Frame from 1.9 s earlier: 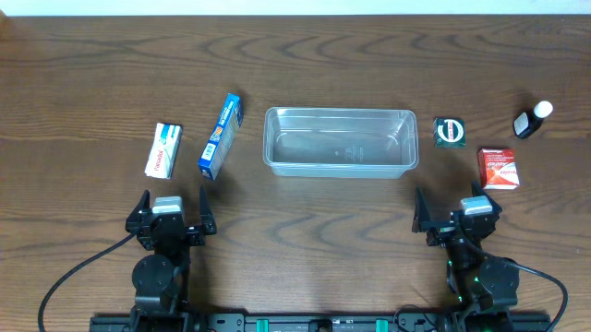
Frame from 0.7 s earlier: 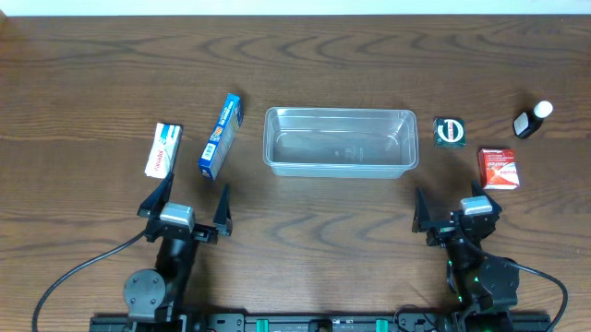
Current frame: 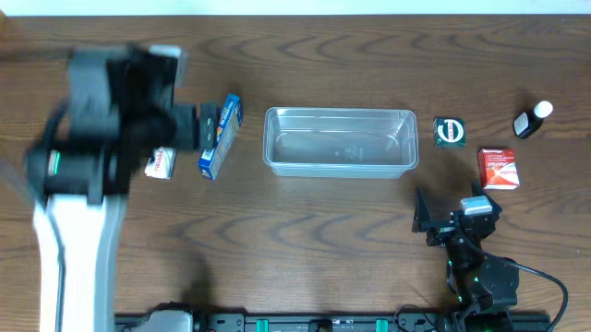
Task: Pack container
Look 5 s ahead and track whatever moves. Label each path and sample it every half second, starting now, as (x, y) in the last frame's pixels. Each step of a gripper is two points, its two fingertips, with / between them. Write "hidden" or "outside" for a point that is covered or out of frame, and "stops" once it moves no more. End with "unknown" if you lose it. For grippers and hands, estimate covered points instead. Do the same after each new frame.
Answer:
blue Kool Fever box: (221, 136) (221, 136) (221, 136) (221, 136) (221, 136) (221, 136) (221, 136) (218, 132) (243, 112) (284, 89) hidden
robot's left gripper: (164, 102)/(219, 111) (187, 114)/(232, 120) (197, 123)/(230, 131) (206, 129)/(225, 134) (211, 126)/(229, 132) (209, 126)/(226, 132) (212, 128)/(225, 133) (218, 135)/(218, 135) (216, 90)/(217, 91) (309, 119)/(309, 120) (314, 138)/(314, 139)

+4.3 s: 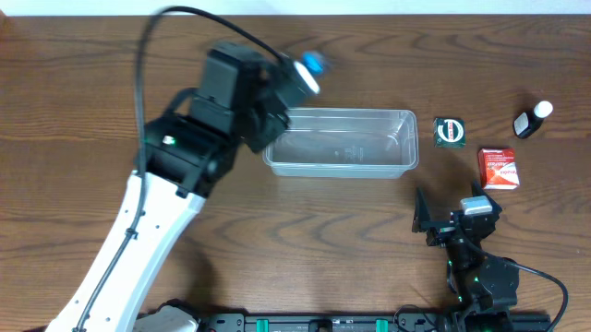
blue Kool Fever box: (284, 89) hidden hidden hidden hidden (309, 131) (309, 130) (311, 127) (311, 131) (311, 136) (311, 142)
robot's left gripper: (280, 99)/(280, 100) (317, 134)/(317, 135) (313, 128)/(313, 129) (312, 129)/(312, 129) (305, 122)/(305, 125) (304, 110)/(305, 136) (300, 123)/(301, 128) (318, 99)/(318, 100) (315, 103)/(316, 103) (305, 126)/(306, 126) (303, 116)/(304, 116)

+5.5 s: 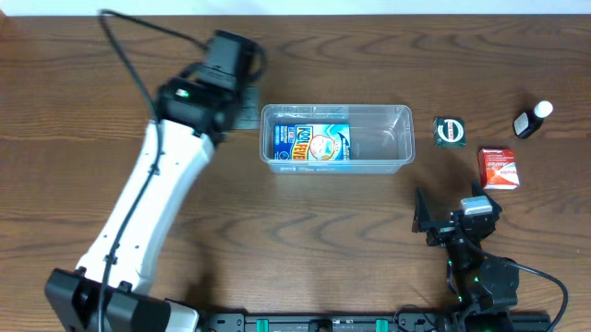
robot's left gripper: (221, 108)/(223, 108) (116, 120)/(159, 115) (142, 138)/(183, 144) (148, 153)/(184, 158) (154, 151)/(180, 155) (157, 151)/(176, 153) (153, 130)/(172, 134) (242, 66)/(259, 85) (313, 104)/(321, 125) (309, 125)/(313, 145) (299, 125)/(302, 145)

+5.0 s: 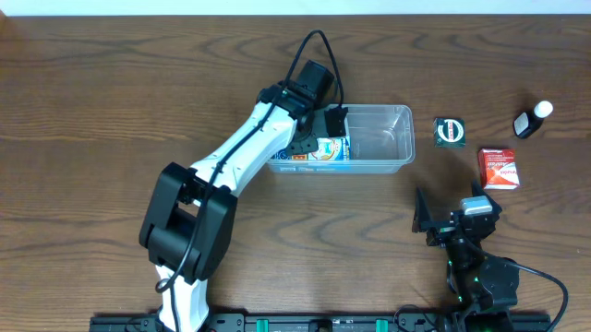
robot's left gripper: (299, 125)/(302, 145) (292, 117)/(296, 145) (294, 110)/(297, 118) (295, 130)/(296, 130) (294, 144)/(295, 144) (289, 148)/(290, 148) (293, 151)/(294, 151) (295, 147)/(295, 147) (287, 143)/(288, 143) (288, 138)/(289, 138) (208, 95)/(252, 95)

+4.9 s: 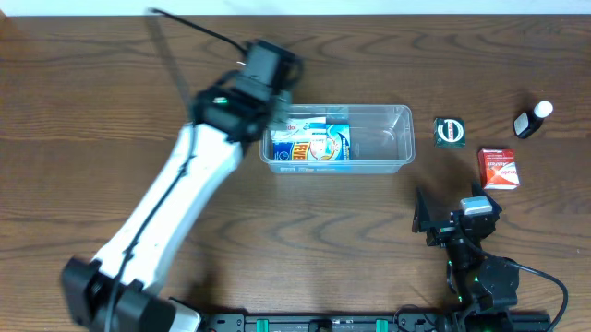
red medicine box: (499, 169) (499, 169) (499, 169) (499, 169) (499, 169) (499, 169) (499, 169) (499, 169) (498, 169) (498, 170) (445, 144)
robot's left gripper: (250, 101)/(270, 103) (97, 110)/(149, 94) (83, 115)/(134, 96) stops
robot's right gripper: (418, 190)/(469, 184) (418, 190)/(469, 184) (421, 186)/(474, 178) (452, 176)/(514, 169) (474, 134)/(530, 127) (495, 145)/(548, 145) (483, 157)/(530, 157) (479, 161)/(524, 161) (471, 168)/(514, 170) (478, 166)/(507, 169) (480, 130)/(510, 134)

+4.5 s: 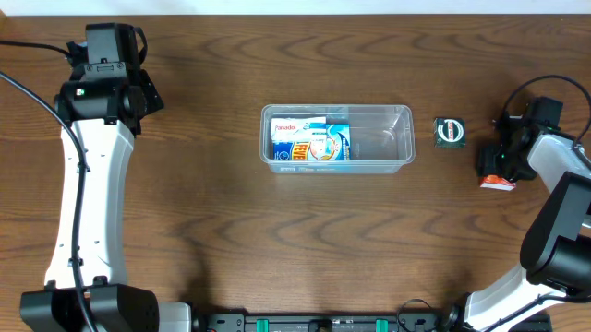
red medicine box: (498, 170) (445, 144) (392, 119) (371, 117) (369, 132) (369, 143) (369, 142) (368, 142) (366, 142) stops
robot's right gripper: (478, 166)/(507, 169) (480, 130)/(510, 134) (386, 101)/(417, 100) (355, 130)/(385, 126) (360, 132)/(390, 130) (364, 132)/(400, 130) (382, 134)/(391, 134) (392, 137)/(392, 137) (388, 141)/(388, 141) (379, 140)/(379, 140) (438, 84)/(444, 84)

